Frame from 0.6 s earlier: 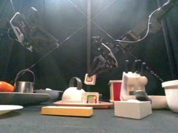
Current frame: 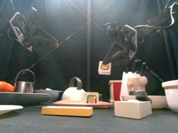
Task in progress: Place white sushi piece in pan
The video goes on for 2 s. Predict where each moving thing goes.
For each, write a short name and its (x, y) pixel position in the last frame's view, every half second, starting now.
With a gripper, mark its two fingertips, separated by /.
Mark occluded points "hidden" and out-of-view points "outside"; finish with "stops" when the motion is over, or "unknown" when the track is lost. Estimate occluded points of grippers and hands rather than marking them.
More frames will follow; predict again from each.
white sushi piece: (105, 68) (125, 73) (146, 79) (155, 86) (156, 90)
right gripper: (104, 64)/(106, 66) (124, 69)/(125, 71) (144, 74)/(144, 76) (151, 79)/(149, 80) (148, 81)/(146, 82)

